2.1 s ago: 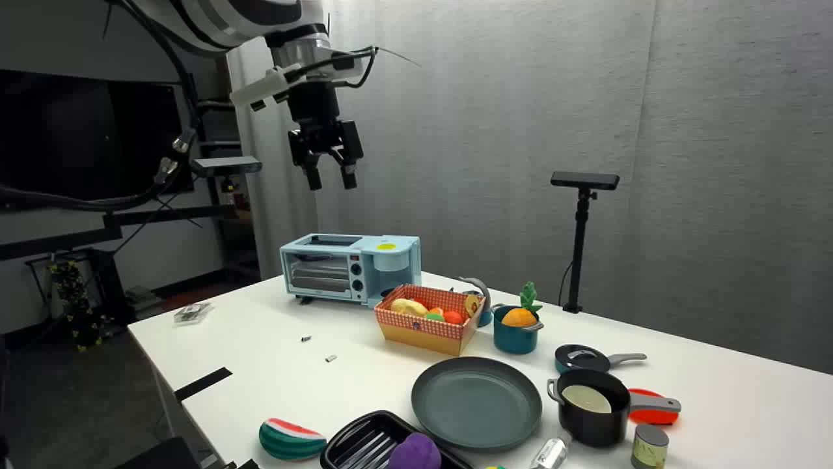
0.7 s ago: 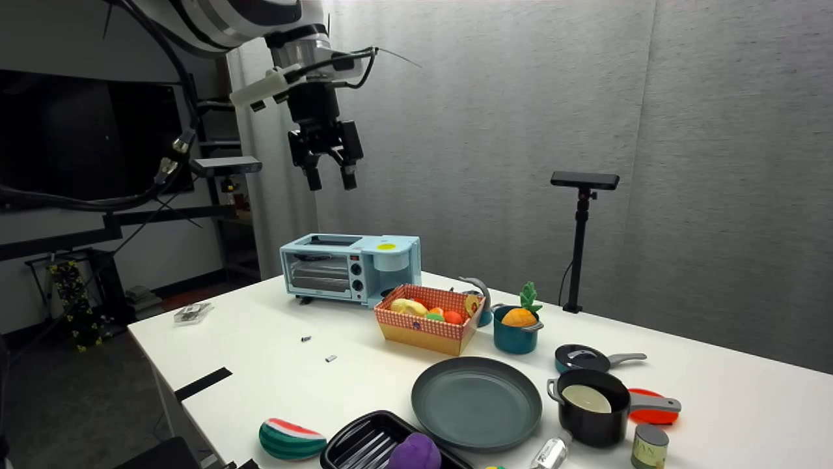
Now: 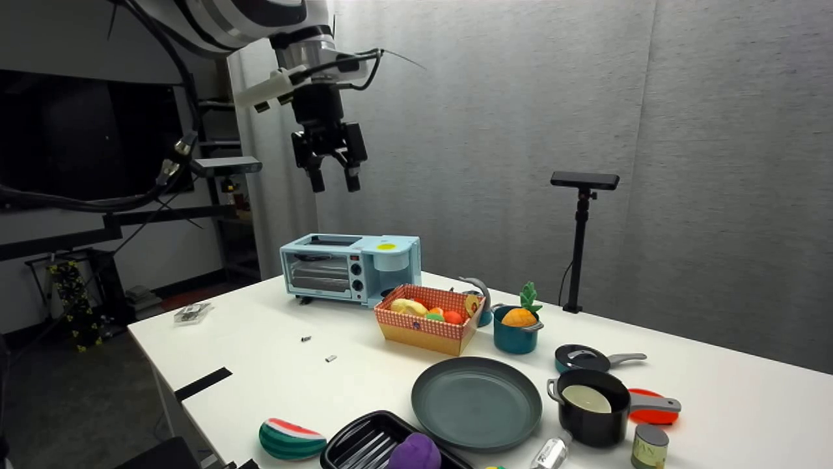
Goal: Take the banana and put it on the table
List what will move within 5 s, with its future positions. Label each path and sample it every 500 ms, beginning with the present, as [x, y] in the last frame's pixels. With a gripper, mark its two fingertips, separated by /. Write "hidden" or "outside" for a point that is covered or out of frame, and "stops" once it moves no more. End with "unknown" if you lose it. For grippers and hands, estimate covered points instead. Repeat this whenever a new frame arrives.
gripper: [355, 190]/[323, 191] [372, 216]/[336, 215] [392, 253]/[352, 250] [406, 275]/[365, 277] [413, 298]/[374, 306] [409, 310]/[371, 318] [407, 311]/[369, 319] [406, 301]/[372, 309] [421, 297]/[390, 304] [429, 307]/[397, 313] [416, 316]/[399, 319]

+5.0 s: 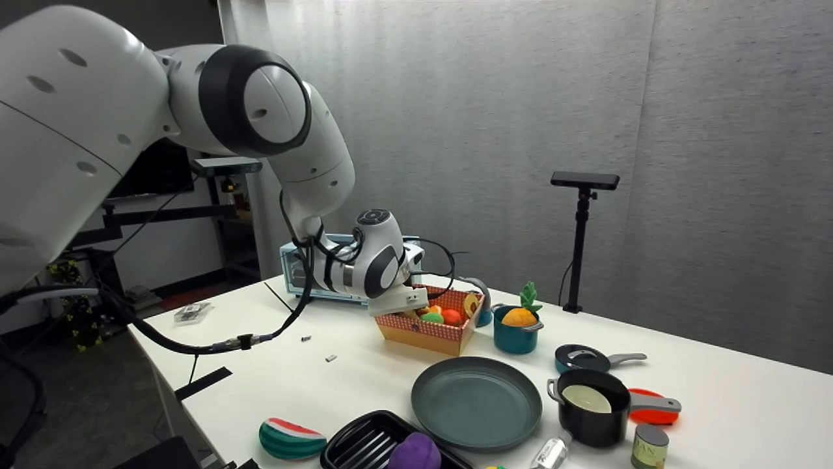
yellow plush banana: [409, 311] [412, 309] [421, 296] [441, 281] [474, 281] [497, 285] [500, 285] [519, 294] [553, 321] [571, 358] [574, 398]
gripper: [416, 316]/[399, 319] [411, 314]/[406, 315] [421, 299]/[417, 299] [436, 281]/[432, 282] [478, 285]/[473, 286] [498, 289]/[493, 290] [496, 288]/[491, 289] [514, 295]/[509, 295] [551, 322]/[544, 322] [571, 368]/[564, 367] [581, 413]/[571, 410]

